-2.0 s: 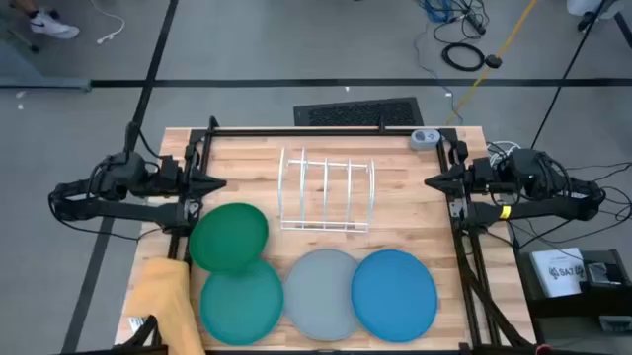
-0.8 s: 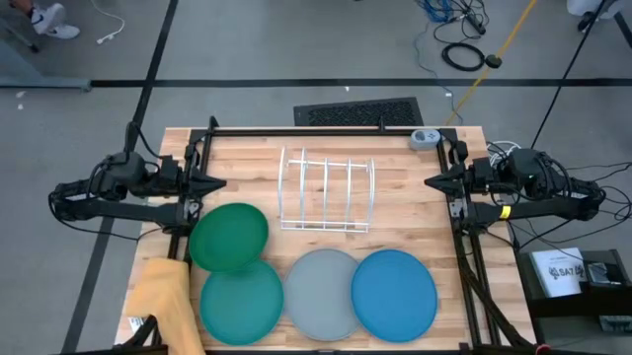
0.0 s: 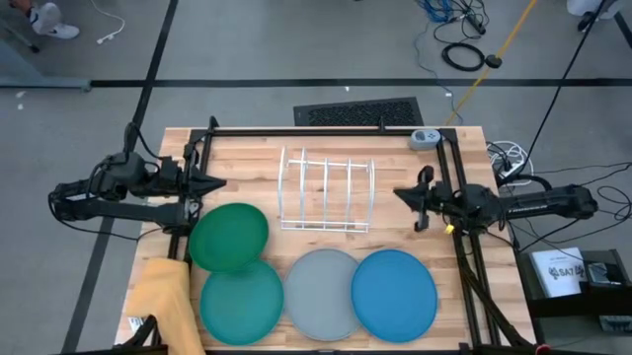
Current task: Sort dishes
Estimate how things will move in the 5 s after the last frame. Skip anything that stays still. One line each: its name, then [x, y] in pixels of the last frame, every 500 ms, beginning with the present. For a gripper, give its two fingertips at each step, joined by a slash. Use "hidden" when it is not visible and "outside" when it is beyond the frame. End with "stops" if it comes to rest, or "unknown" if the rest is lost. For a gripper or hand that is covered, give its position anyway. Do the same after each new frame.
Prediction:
robot's left gripper: [228, 184]/[228, 184] [254, 210]/[254, 210] [255, 221]/[255, 221] [249, 226]/[249, 226] [248, 229]/[248, 229] [254, 231]/[252, 233] [256, 226]/[252, 235] stops
robot's right gripper: [393, 190]/[393, 189] [398, 188]/[398, 187] [369, 222]/[369, 221] [359, 247]/[359, 247] [384, 262]/[383, 255] [383, 261]/[380, 246] [380, 261]/[376, 247] [370, 259]/[370, 259] [367, 252]/[367, 252] [369, 243]/[369, 243] [370, 254]/[367, 240]

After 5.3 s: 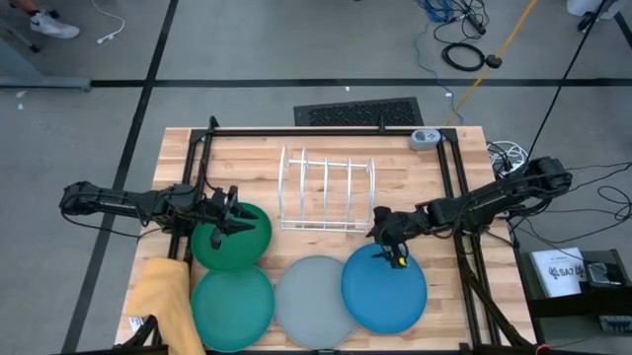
blue plate: [384, 289] [384, 290] [385, 292] [377, 282] [362, 252] [355, 231] [353, 221] [353, 207] [353, 192] [345, 174] [343, 167]
robot's left gripper: [257, 219]/[255, 228] [258, 219]/[255, 227] [258, 219]/[255, 227] [258, 219]/[255, 228] [257, 215]/[254, 224] [249, 192]/[246, 202] [275, 186]/[274, 199] [277, 176]/[276, 190] [276, 177]/[275, 192] [275, 183]/[273, 198] [275, 185]/[273, 200]
robot's right gripper: [371, 257]/[366, 238] [374, 256]/[369, 243] [367, 252]/[367, 252] [365, 242]/[365, 242] [367, 207]/[367, 207] [376, 191]/[376, 191] [378, 184]/[378, 184] [391, 159]/[391, 159] [377, 141]/[377, 140] [364, 124]/[364, 124] [357, 115]/[357, 115]

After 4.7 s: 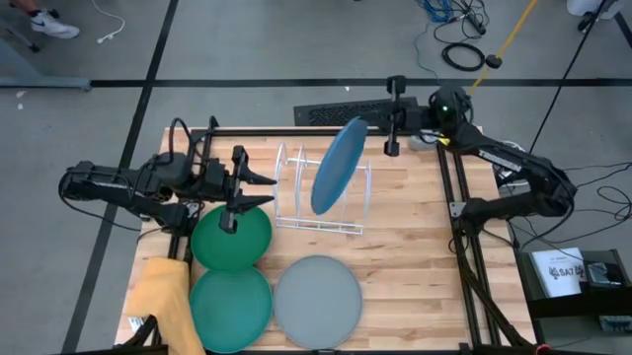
blue plate: [339, 166] [347, 169] [344, 168] [347, 170] [347, 167] [347, 166] [348, 168] [350, 170] [353, 175] [353, 178] [353, 184]
robot's right gripper: [357, 116]/[357, 116] [358, 115]/[358, 115] [358, 115]/[358, 115] [358, 116]/[358, 116] [359, 114]/[359, 114] [360, 113]/[360, 113] [359, 113]/[359, 113] [361, 118]/[361, 118] [361, 122]/[361, 122] [361, 128]/[361, 128] [361, 139]/[361, 139]

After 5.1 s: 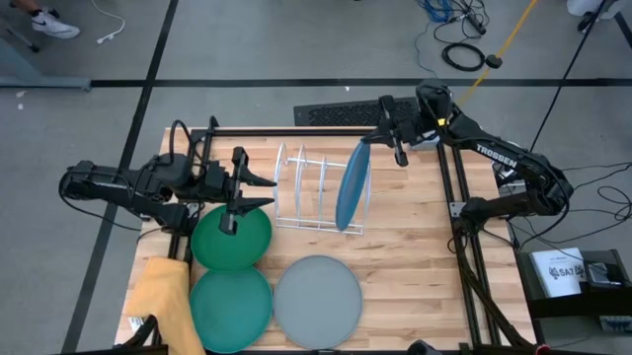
robot's left gripper: [275, 185]/[273, 200] [275, 185]/[273, 200] [275, 185]/[273, 200] [275, 185]/[273, 200] [277, 187]/[275, 201] [287, 193]/[286, 206] [293, 216]/[290, 229] [299, 247]/[294, 260] stops
robot's right gripper: [361, 141]/[361, 141] [361, 141]/[361, 141] [361, 142]/[360, 135] [356, 147]/[354, 134] [367, 176]/[364, 162] [353, 235]/[347, 223] [349, 269]/[343, 257] [347, 274]/[348, 263] [344, 272]/[346, 263] [342, 267]/[342, 267] [340, 264]/[341, 264]

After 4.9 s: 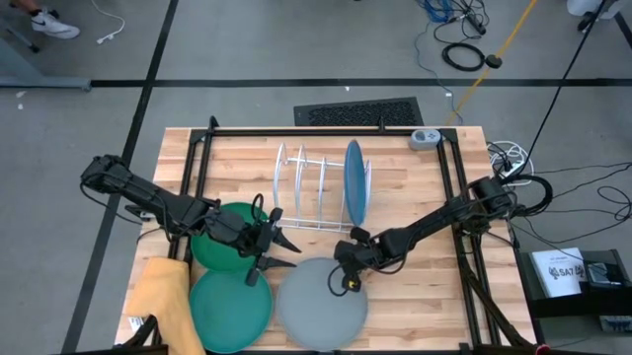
gray plate: [322, 304] [328, 301] [327, 281] [322, 250] [330, 224] [328, 187] [326, 176] [326, 170] [330, 172] [336, 183] [331, 178]
robot's left gripper: [300, 253]/[295, 266] [298, 245]/[296, 257] [304, 240]/[302, 252] [296, 218]/[293, 234] [284, 210]/[281, 226] [284, 209]/[281, 226] [287, 213]/[284, 229] [286, 212]/[283, 228] [288, 207]/[286, 222] [288, 207]/[286, 222] [287, 200]/[286, 215]
robot's right gripper: [341, 265]/[341, 265] [338, 256]/[338, 256] [335, 241]/[335, 241] [338, 215]/[338, 215] [346, 178]/[346, 178] [333, 131]/[333, 131] [321, 120]/[321, 120] [318, 125]/[318, 125] [320, 129]/[318, 124] [324, 133]/[320, 124] [330, 145]/[325, 136]

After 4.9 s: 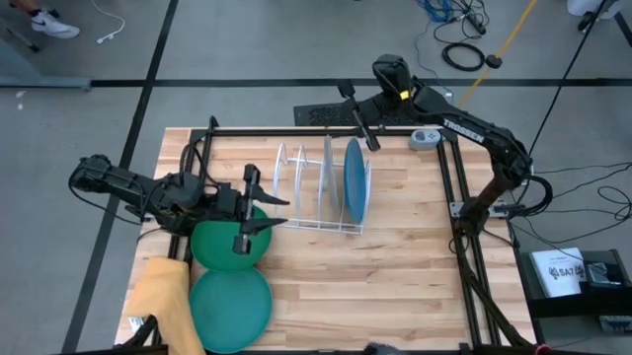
green plate: [231, 238] [231, 238] [231, 238] [231, 238] [231, 238] [231, 238] [231, 238] [229, 234] [225, 228] [240, 221] [289, 229]
robot's left gripper: [288, 204]/[287, 219] [271, 193]/[270, 208] [270, 199]/[269, 213] [270, 217]/[268, 230] [250, 252]/[252, 262] [222, 268]/[225, 278] [225, 266]/[227, 277] [226, 269]/[227, 272] [219, 266]/[219, 266] [230, 256]/[230, 256] [263, 267]/[263, 268]
robot's right gripper: [329, 138]/[325, 129] [326, 192]/[320, 184] [317, 257]/[311, 249] [293, 285]/[287, 279] [299, 282]/[294, 275] [305, 273]/[300, 266] [308, 274]/[302, 266] [308, 273]/[302, 266] [308, 273]/[302, 266] [312, 265]/[306, 257] [321, 256]/[316, 248]

